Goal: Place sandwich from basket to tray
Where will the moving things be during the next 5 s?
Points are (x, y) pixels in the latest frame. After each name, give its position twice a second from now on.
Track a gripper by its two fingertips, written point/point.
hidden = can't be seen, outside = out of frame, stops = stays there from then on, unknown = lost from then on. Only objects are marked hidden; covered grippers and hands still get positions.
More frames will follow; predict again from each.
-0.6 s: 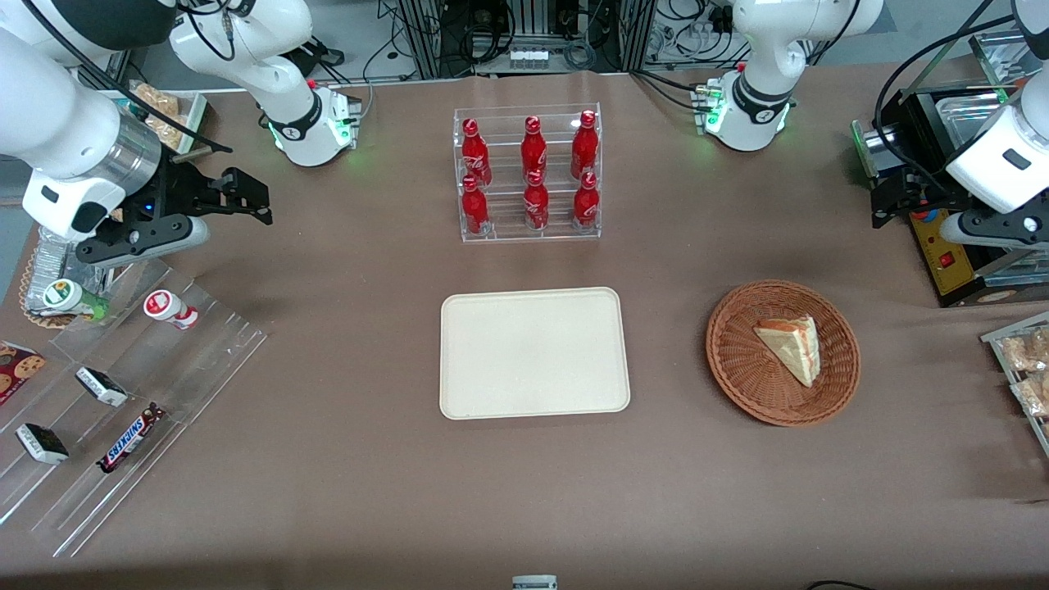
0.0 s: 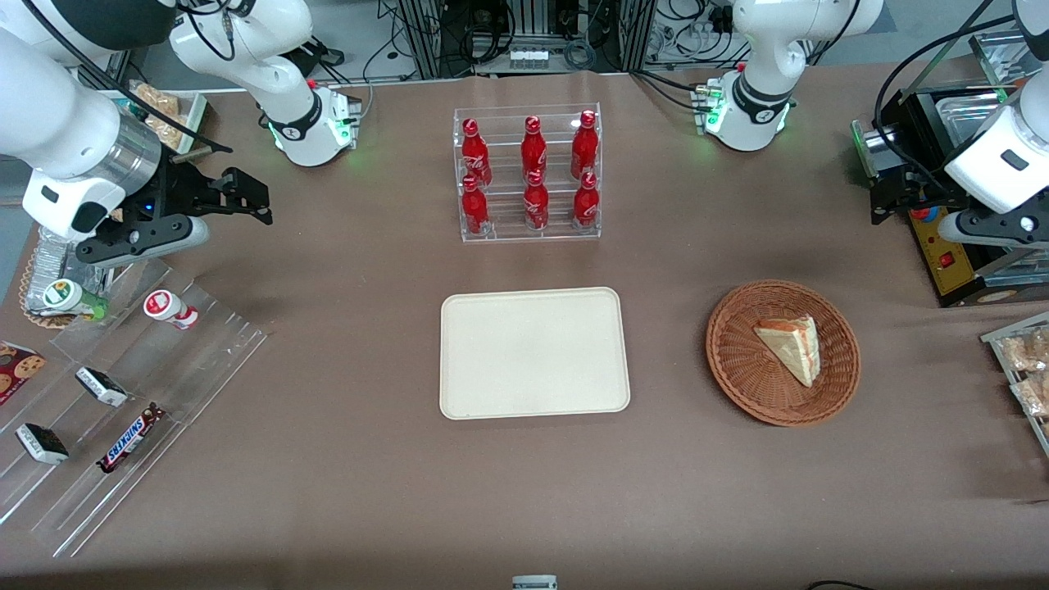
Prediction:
triangular sandwich: (792, 347) (792, 347) (792, 347) (792, 347) (792, 347) (757, 349) (649, 360) (564, 362) (543, 364) stops
gripper: (875, 219)/(946, 224) (856, 229)/(922, 235) (809, 292)/(862, 293) (800, 332)/(831, 305) (789, 347)/(804, 321) (776, 339)/(785, 330) (646, 342)/(653, 339) (545, 344)/(552, 343) (539, 346)/(552, 344) (526, 346)/(572, 335) (626, 319)/(682, 303)

